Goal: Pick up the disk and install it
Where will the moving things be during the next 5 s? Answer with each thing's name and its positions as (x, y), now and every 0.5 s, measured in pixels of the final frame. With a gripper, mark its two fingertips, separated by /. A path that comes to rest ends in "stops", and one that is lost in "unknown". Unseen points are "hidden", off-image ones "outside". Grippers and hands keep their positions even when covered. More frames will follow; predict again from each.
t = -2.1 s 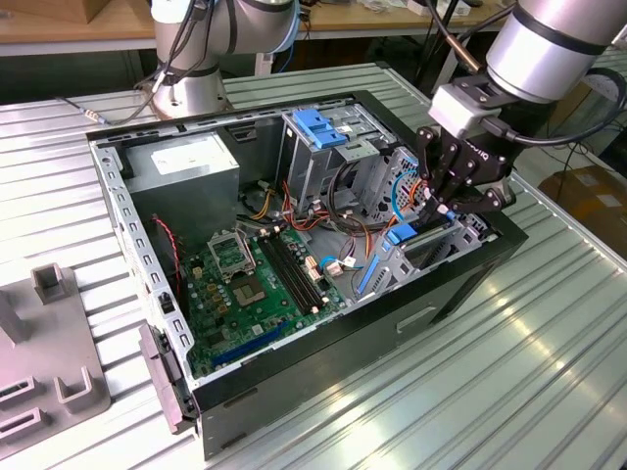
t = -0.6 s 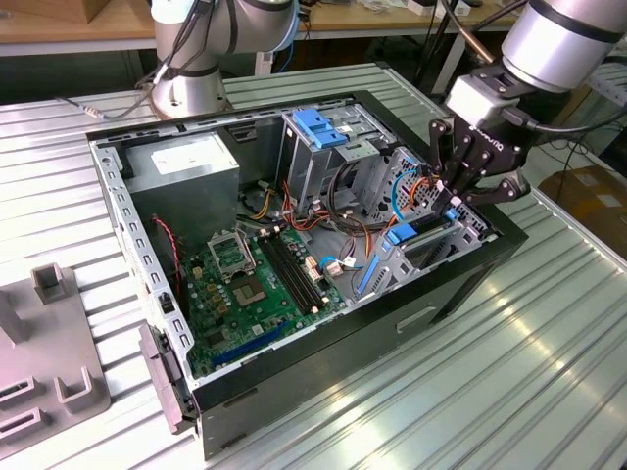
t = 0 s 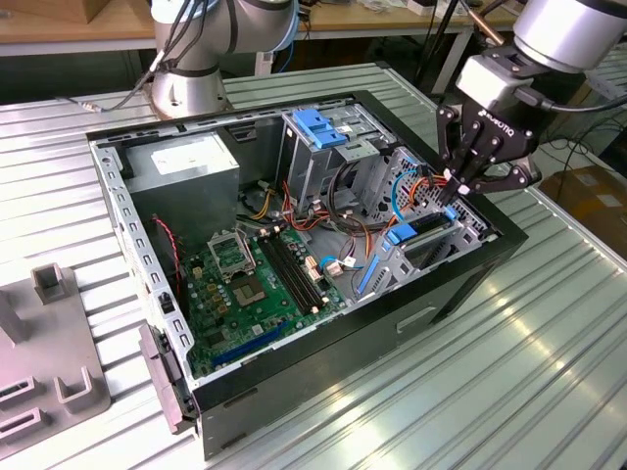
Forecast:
gripper: (448, 196)/(449, 197) (449, 194)/(449, 195) (449, 195)/(449, 195) (453, 192)/(453, 192) (457, 190)/(457, 190) (457, 189)/(457, 190) (457, 189)/(458, 189) (457, 189)/(458, 189) (458, 189)/(459, 189) (461, 189)/(461, 189) (470, 184)/(470, 184)

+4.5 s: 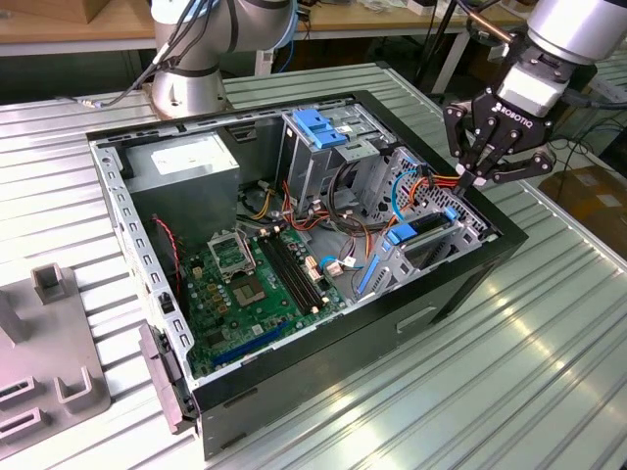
gripper: (461, 189)/(461, 189) (470, 184)/(470, 184) (475, 181)/(475, 181) (477, 179)/(477, 179) (477, 179)/(477, 180) (478, 180)/(478, 180) (479, 180)/(479, 180) (481, 180)/(481, 180) (473, 176)/(483, 178) (464, 172)/(474, 174) (461, 173)/(471, 175)

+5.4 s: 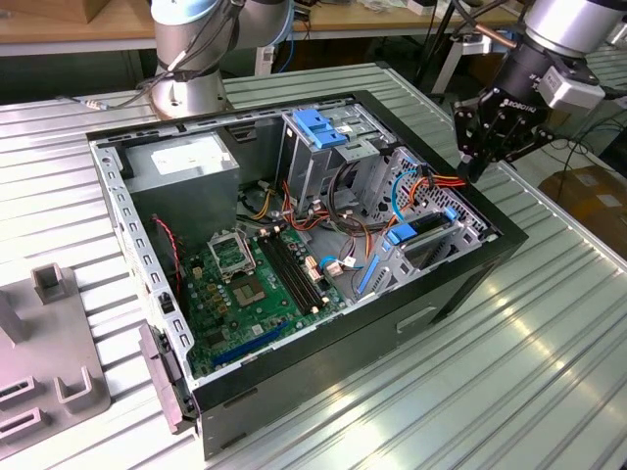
multicoloured power cable: (431, 181) (431, 181) (431, 181) (432, 180) (433, 177) (433, 176) (430, 177) (424, 179) (416, 181) (408, 184) (401, 186)
gripper: (462, 173)/(472, 175) (461, 174)/(474, 177) (461, 176)/(473, 178) (465, 176)/(469, 177) (468, 172)/(472, 173) (467, 172)/(472, 173) (463, 174)/(467, 175) (456, 176)/(461, 177) (448, 179)/(453, 180) (442, 181)/(447, 182) (436, 184)/(440, 185)

